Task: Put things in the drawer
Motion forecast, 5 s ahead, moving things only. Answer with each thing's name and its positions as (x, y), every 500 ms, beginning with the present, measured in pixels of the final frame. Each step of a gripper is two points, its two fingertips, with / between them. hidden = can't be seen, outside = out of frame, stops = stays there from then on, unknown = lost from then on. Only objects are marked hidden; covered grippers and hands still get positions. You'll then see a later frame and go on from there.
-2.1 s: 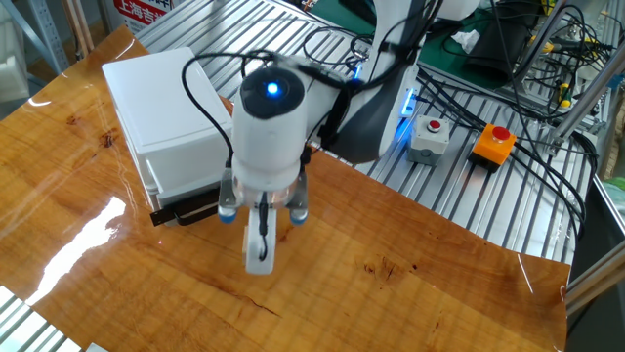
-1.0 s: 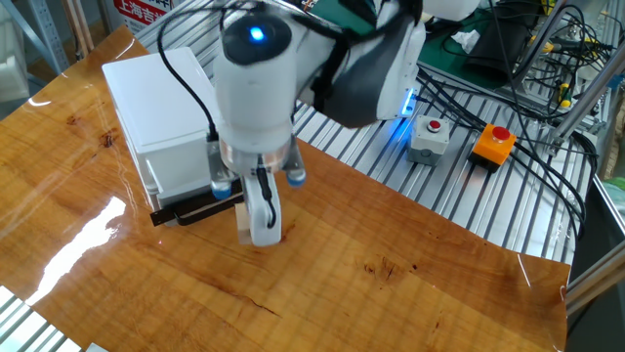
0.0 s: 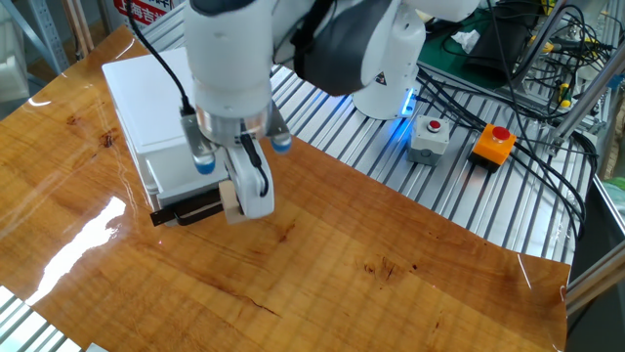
light wooden block: (236, 199) (227, 189) (226, 187) (226, 187) (225, 184) (220, 171) (215, 161) (209, 153) stops
gripper: (234, 185)/(243, 206) (225, 174)/(236, 195) (224, 172)/(235, 193) (224, 172)/(235, 193) (224, 172)/(235, 193) (220, 160)/(230, 181) (210, 142)/(222, 163) (205, 140)/(218, 159) (205, 141)/(217, 159) stops

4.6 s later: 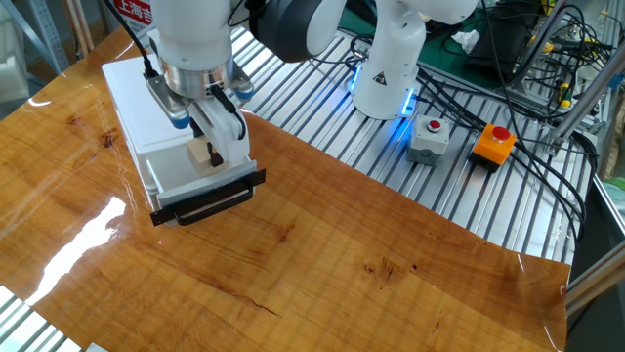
light wooden block: (206, 154) (206, 156) (205, 157) (201, 161) (195, 166) (195, 166) (195, 166) (195, 166) (195, 166) (195, 166) hidden
gripper: (203, 144)/(215, 161) (202, 144)/(215, 162) (202, 145)/(215, 162) (202, 145)/(215, 162) (197, 137)/(220, 171) (200, 135)/(224, 170) (206, 144)/(228, 180) (217, 156)/(236, 195) (224, 168)/(241, 209) (224, 178)/(241, 220) (224, 181)/(240, 223)

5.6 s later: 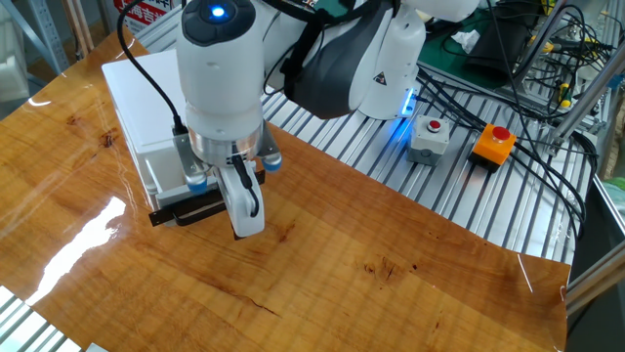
white drawer with black handle: (193, 171) (193, 171) (193, 170) (190, 165) (184, 154) (179, 142) (177, 136) (175, 132) (175, 130) stops
gripper: (224, 192)/(239, 234) (223, 194)/(240, 235) (223, 191)/(240, 233) (216, 182)/(233, 223) (210, 173)/(228, 212) (204, 161)/(223, 198) (203, 158)/(221, 195) (200, 152)/(218, 190) (201, 149)/(219, 187) (200, 147)/(219, 185) (198, 145)/(218, 184)

